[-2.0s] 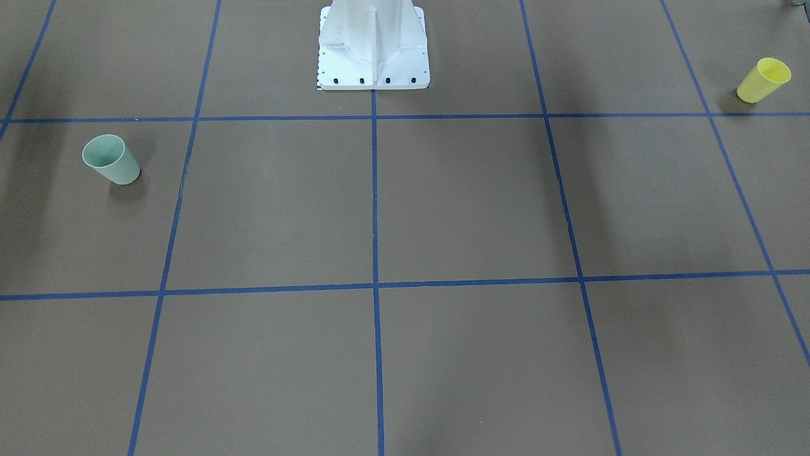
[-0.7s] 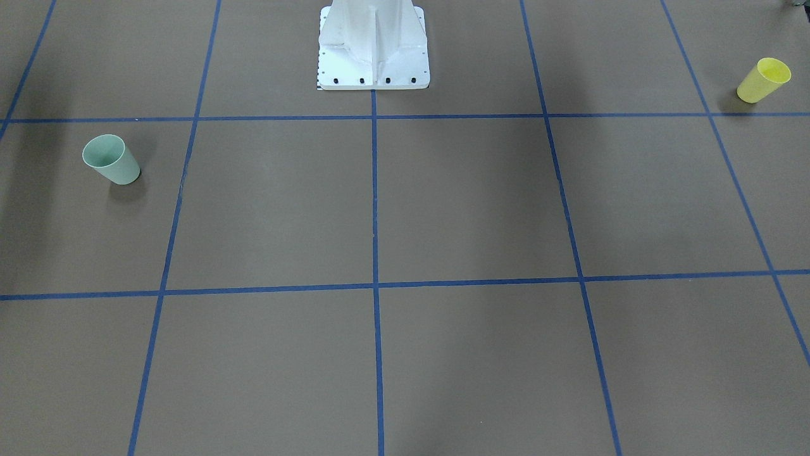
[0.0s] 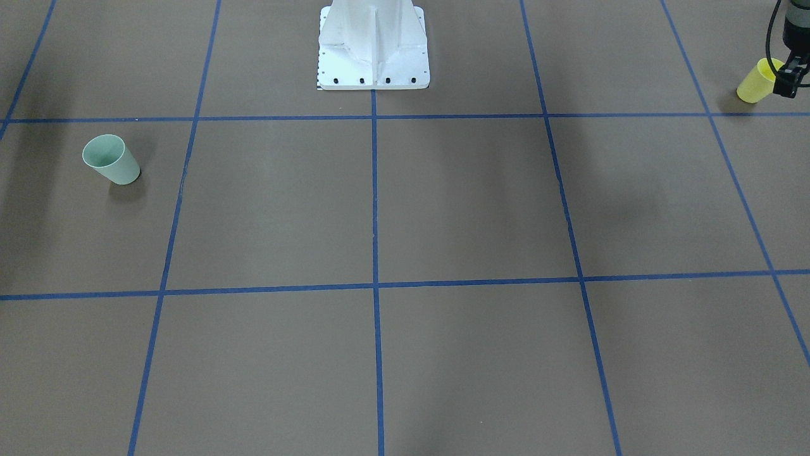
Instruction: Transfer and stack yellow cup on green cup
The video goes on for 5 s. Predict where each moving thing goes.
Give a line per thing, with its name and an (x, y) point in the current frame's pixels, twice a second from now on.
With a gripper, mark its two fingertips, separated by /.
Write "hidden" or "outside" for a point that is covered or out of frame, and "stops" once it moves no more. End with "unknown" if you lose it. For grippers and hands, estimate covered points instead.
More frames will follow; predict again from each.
robot's left gripper: outside/(786, 95) (758, 38)/(752, 79) (731, 57)/(738, 93) (737, 62)/(750, 95) (745, 63)/(759, 95) (748, 70)/(761, 100) (761, 66)/(774, 96) (783, 59)/(793, 82) outside outside outside

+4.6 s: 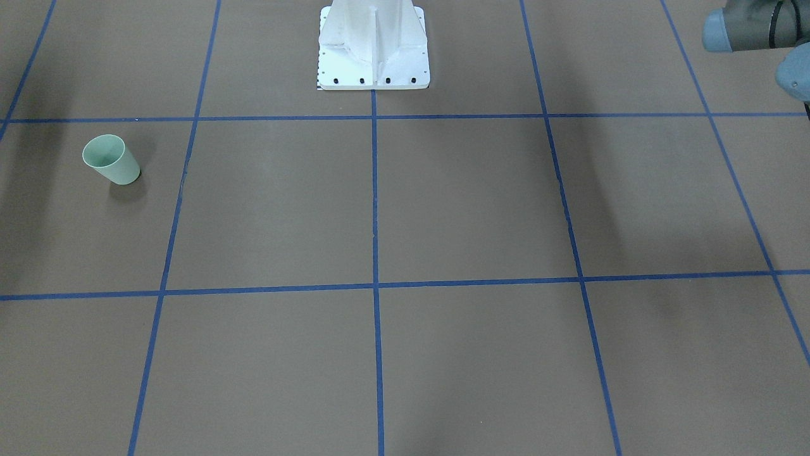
yellow cup: hidden hidden (776, 252) (649, 224) (542, 195) (470, 166) (413, 138) (378, 113) (372, 112) (376, 119) (377, 120)
robot's left gripper: outside outside (786, 265)/(741, 264) (642, 241)/(607, 226) (519, 213)/(487, 194) (437, 173)/(409, 152) (389, 154)/(363, 130) (366, 129)/(345, 99) (372, 140)/(353, 110) stops
robot's right gripper: outside outside outside (170, 226)/(121, 237) (291, 198)/(245, 210) (345, 166)/(302, 183) (372, 146)/(333, 162) (375, 145)/(338, 161) (373, 130)/(338, 146) (367, 126)/(335, 141) (370, 124)/(339, 138)

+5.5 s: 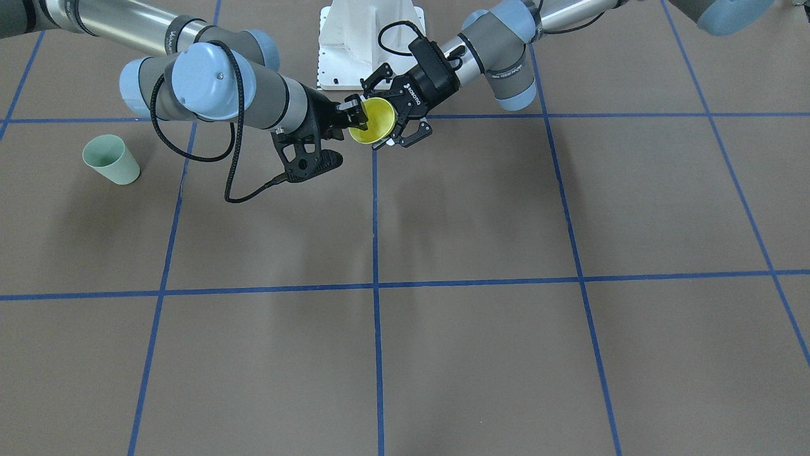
yellow cup: (376, 120) (375, 119) (375, 118) (375, 118) (374, 117) (370, 123) (284, 201) (193, 218) (98, 185) (72, 157) (86, 144)
robot's left gripper: (373, 144)/(354, 114) (373, 144)/(353, 114) (373, 143)/(353, 113) (371, 141)/(352, 111) (372, 142)/(352, 111) (382, 146)/(354, 105) (402, 157)/(372, 118) (491, 204)/(453, 171) (620, 231)/(572, 208) (713, 232)/(661, 216) (738, 231)/(685, 217)
robot's right gripper: (367, 125)/(342, 136) (366, 125)/(348, 133) (365, 127)/(350, 134) (364, 128)/(352, 134) (356, 129)/(354, 130) (348, 141)/(346, 141) (250, 224)/(248, 225) (114, 244)/(112, 244) (46, 194)/(43, 195) (42, 154)/(40, 155) (66, 145)/(64, 146)

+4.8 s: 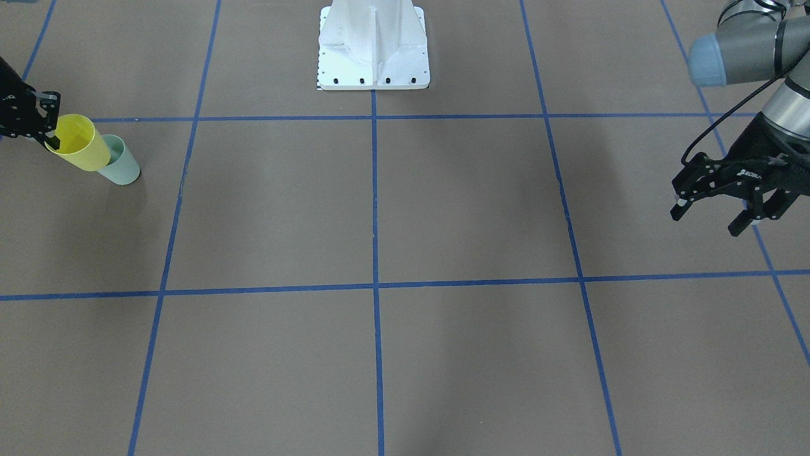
yellow cup: (82, 144) (89, 144) (96, 144) (102, 145) (106, 150) stops
robot's left gripper: (730, 231)/(677, 216) (739, 231)/(686, 216) (741, 231)/(688, 216) (748, 231)/(695, 217) (809, 229)/(750, 217) outside outside outside outside outside outside
robot's right gripper: (58, 147)/(56, 148) (68, 145)/(66, 146) (68, 143)/(65, 144) (84, 145)/(70, 148) (64, 150)/(11, 163) outside outside outside outside outside outside

